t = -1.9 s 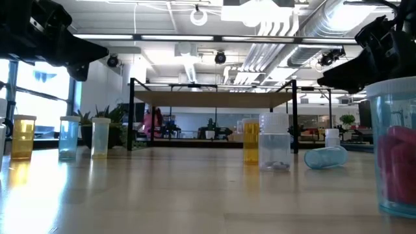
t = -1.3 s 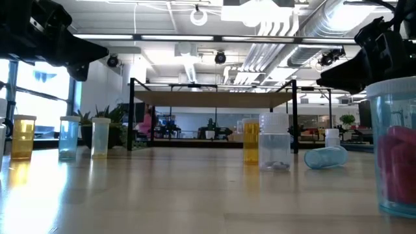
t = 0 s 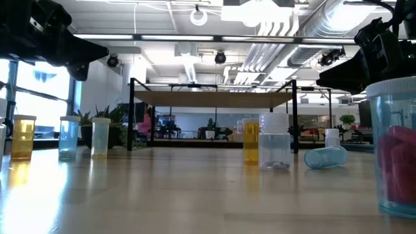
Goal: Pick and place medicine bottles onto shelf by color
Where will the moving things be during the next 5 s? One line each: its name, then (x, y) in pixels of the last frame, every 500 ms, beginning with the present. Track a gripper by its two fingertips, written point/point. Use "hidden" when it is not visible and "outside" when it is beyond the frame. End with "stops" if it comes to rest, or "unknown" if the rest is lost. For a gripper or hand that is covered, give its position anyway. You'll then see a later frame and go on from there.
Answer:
robot's right gripper: (319, 79)/(316, 85) (318, 77)/(316, 86) (318, 76)/(316, 86) (316, 61)/(314, 72) (315, 29)/(312, 40) (305, 36)/(301, 46) (294, 55)/(288, 64) (279, 49)/(270, 59) (258, 81)/(250, 87) (258, 98)/(250, 104) (255, 124)/(248, 128)

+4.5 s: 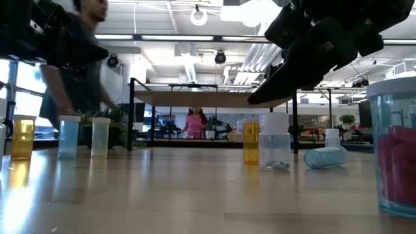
amber pill bottle: (252, 141) (252, 141) (251, 140) (251, 134) (243, 59) (251, 37) (258, 49) (257, 77) (257, 88) stops
robot's right gripper: (258, 98)/(250, 104) (255, 124)/(248, 128) (252, 125)/(246, 128) (249, 113)/(245, 116) (241, 35)/(241, 39) (250, 27)/(253, 29) (255, 43)/(258, 45) (251, 76)/(255, 77) (253, 85)/(257, 87) (254, 87)/(259, 89) (252, 83)/(259, 86)

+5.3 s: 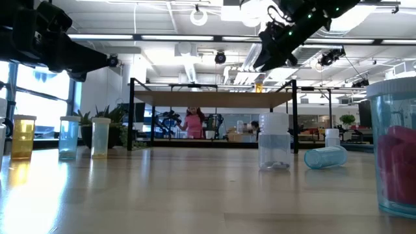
robot's left gripper: (112, 64)/(108, 61) (113, 53)/(107, 46) (112, 25)/(106, 17) (117, 29)/(114, 21) (119, 51)/(118, 42) (122, 78)/(121, 70) (124, 98)/(125, 89) (119, 112)/(121, 105) (112, 127)/(114, 121) (111, 129)/(113, 124) (110, 133)/(111, 131)
robot's right gripper: (254, 66)/(261, 70) (263, 46)/(268, 51) (270, 40)/(274, 45) (270, 55)/(275, 60) stops

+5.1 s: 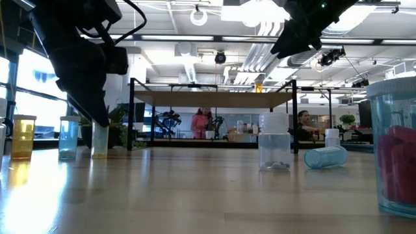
pale translucent pill vial: (100, 138) (100, 138) (133, 95) (161, 58) (153, 49) (162, 61) (171, 81) (170, 88) stops
robot's left gripper: (110, 133)/(111, 131) (110, 132)/(110, 131) (142, 89)/(143, 86) (161, 51)/(164, 49) (151, 41)/(155, 40) (159, 54)/(164, 53) (169, 75)/(173, 73) (168, 84)/(172, 83) (168, 84)/(173, 82) (167, 85)/(173, 82) (169, 64)/(175, 61)

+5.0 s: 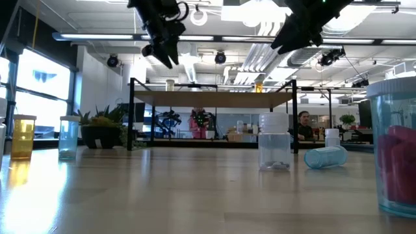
clear bottle with white cap: (274, 142) (274, 142) (274, 142) (274, 142) (274, 142) (274, 142) (274, 142) (274, 142) (256, 112) (237, 83) (226, 48)
robot's left gripper: (169, 64)/(175, 61) (156, 43)/(160, 39) (160, 55)/(163, 50) (166, 65)/(168, 59) (168, 65)/(168, 57) (168, 65)/(168, 56) (168, 64)/(168, 56) (170, 63)/(170, 54) (169, 64)/(170, 55) (169, 65)/(169, 58) (168, 66)/(168, 60)
robot's right gripper: (271, 48)/(277, 53) (271, 43)/(275, 50) (273, 29)/(274, 40) (269, 40)/(271, 50) (276, 50)/(270, 61) (279, 59)/(264, 71) (280, 100)/(263, 108) (281, 128)/(265, 132) (273, 125)/(262, 128) (237, 66)/(233, 74) (224, 34)/(226, 39)

